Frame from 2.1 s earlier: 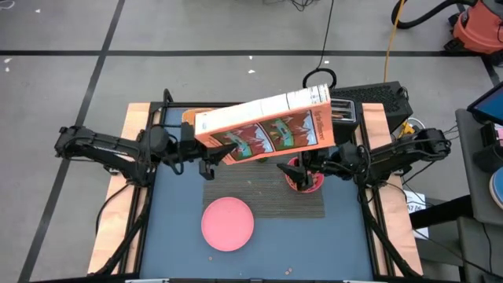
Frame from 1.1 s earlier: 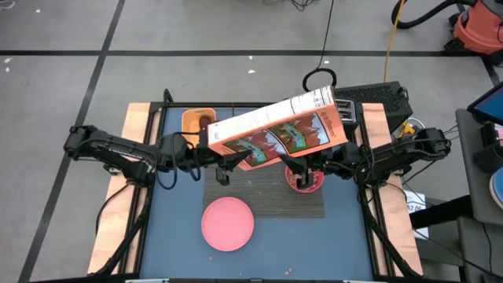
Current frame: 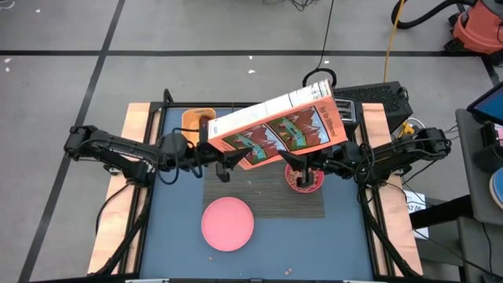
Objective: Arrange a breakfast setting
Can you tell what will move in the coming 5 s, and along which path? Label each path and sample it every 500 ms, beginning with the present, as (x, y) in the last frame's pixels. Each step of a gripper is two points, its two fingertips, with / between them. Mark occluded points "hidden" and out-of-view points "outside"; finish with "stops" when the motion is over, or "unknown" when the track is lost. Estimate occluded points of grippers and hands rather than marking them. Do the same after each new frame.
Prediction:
orange cereal box: (278, 126) (278, 126) (279, 128) (277, 132) (273, 142) (269, 151) (269, 158) stops
robot's left gripper: (251, 134)/(253, 147) (250, 133)/(253, 147) (248, 131)/(253, 154) (233, 134)/(237, 158) (231, 133)/(235, 157) (236, 137)/(241, 161) (250, 149)/(255, 171) (252, 151)/(257, 173) (253, 155)/(256, 169) (254, 157)/(256, 165) (254, 157)/(256, 164)
robot's right gripper: (279, 154)/(279, 148) (279, 154)/(279, 148) (280, 154)/(280, 148) (282, 156)/(282, 151) (279, 165)/(279, 160) (279, 169)/(279, 165) (281, 177)/(281, 172) (282, 177)/(281, 172) stops

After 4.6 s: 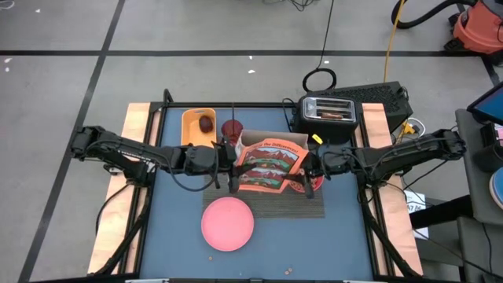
orange cereal box: (270, 160) (270, 159) (269, 158) (261, 155) (229, 128) (191, 96) (175, 90) (167, 89) (169, 93) (167, 101) (165, 108)
robot's left gripper: (254, 157)/(256, 165) (254, 157)/(256, 164) (254, 156)/(255, 164) (246, 153)/(247, 157) (229, 135)/(231, 140) (184, 102)/(188, 105) (162, 98)/(167, 99) (163, 100)/(168, 100) (166, 108)/(171, 108) (166, 120)/(170, 119) (167, 120)/(171, 120)

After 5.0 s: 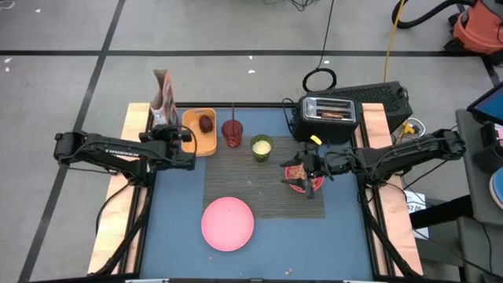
robot's left gripper: (167, 120)/(171, 120) (161, 125)/(173, 124) (160, 127)/(174, 126) (160, 127)/(174, 126) (160, 127)/(174, 126) (159, 126)/(173, 125) (156, 125)/(170, 122) (157, 117)/(172, 116) (156, 107)/(171, 107) (155, 105)/(171, 107) (152, 104)/(173, 107)

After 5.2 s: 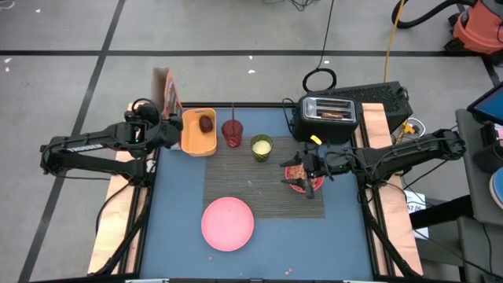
robot's left gripper: (151, 103)/(173, 106) (156, 94)/(179, 98) (159, 89)/(182, 93) (185, 89)/(204, 101) (209, 110)/(220, 128) (225, 125)/(234, 144) (242, 173)/(245, 194) (240, 189)/(244, 209) (233, 189)/(236, 206) (233, 197)/(234, 205) (234, 201)/(235, 202)
robot's right gripper: (281, 181)/(280, 167) (281, 181)/(280, 167) (281, 181)/(280, 167) (281, 181)/(280, 167) (281, 180)/(280, 166) (292, 157)/(292, 143) stops

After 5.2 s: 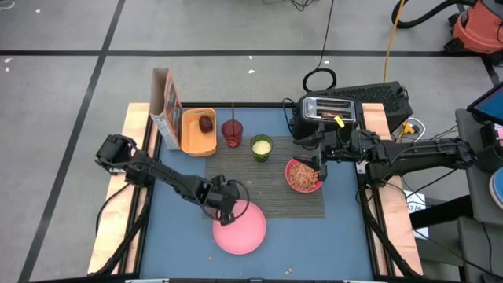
pink plate: (240, 227) (253, 208) (250, 192) stops
robot's left gripper: (235, 201)/(235, 201) (240, 187)/(241, 187) (235, 172)/(235, 172) (233, 171)/(235, 173) (232, 170)/(237, 174) (240, 167)/(244, 172) (245, 170)/(249, 175) stops
robot's right gripper: (294, 156)/(294, 143) (294, 156)/(294, 143) (294, 156)/(294, 143) (294, 156)/(294, 143) (294, 156)/(294, 143) (295, 141)/(297, 129) (303, 113)/(310, 102) (328, 115)/(336, 105) (328, 120)/(334, 109) (327, 118)/(331, 109) (329, 115)/(332, 111)

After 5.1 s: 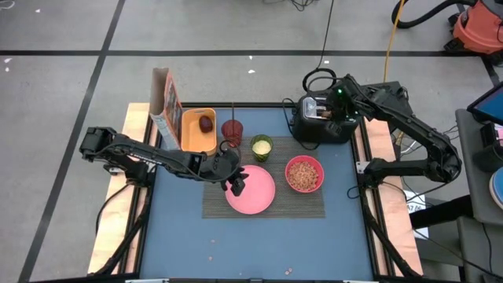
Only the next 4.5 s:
slice of toast: (329, 116) (329, 115) (329, 114) (328, 113) (328, 114) (328, 115) (313, 126) (291, 149) (270, 178) (259, 191)
robot's left gripper: (244, 170)/(248, 175) (244, 170)/(248, 175) (244, 170)/(248, 175) (244, 170)/(248, 175) (244, 170)/(248, 175) (244, 170)/(248, 175) (244, 174)/(248, 180) (243, 190)/(245, 197) (240, 201)/(242, 209) (238, 206)/(240, 214)
robot's right gripper: (330, 115)/(331, 112) (330, 114)/(331, 114) (329, 111)/(329, 111) (333, 108)/(333, 108) (342, 105)/(343, 105) (338, 108)/(338, 108) (323, 120)/(323, 120) (302, 142)/(302, 142) (279, 169)/(279, 169) (266, 184)/(266, 184)

